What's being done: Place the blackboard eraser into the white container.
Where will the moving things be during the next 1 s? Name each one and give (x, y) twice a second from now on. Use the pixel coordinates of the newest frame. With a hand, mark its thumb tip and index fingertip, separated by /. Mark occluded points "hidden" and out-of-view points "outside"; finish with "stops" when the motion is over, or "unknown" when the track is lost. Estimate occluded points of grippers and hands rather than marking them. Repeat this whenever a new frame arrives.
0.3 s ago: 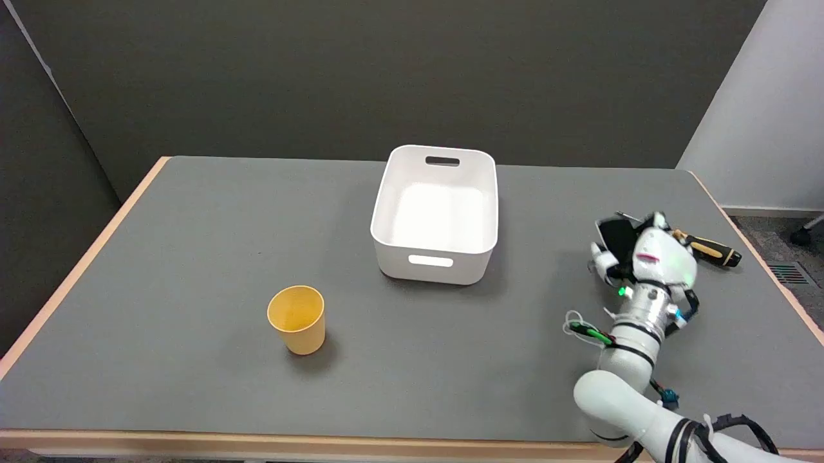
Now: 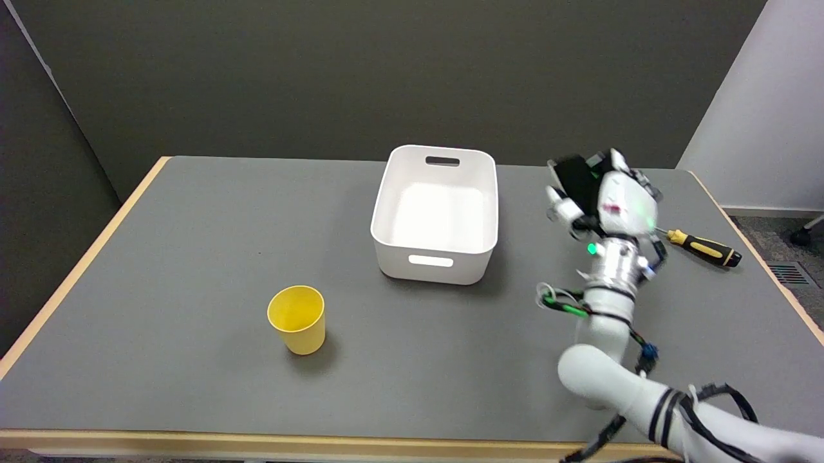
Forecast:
black blackboard eraser: (578, 183) (491, 147) (454, 194)
five-fingered robot hand: (550, 190)/(594, 159) (472, 161)/(502, 126) (439, 191)/(470, 138)

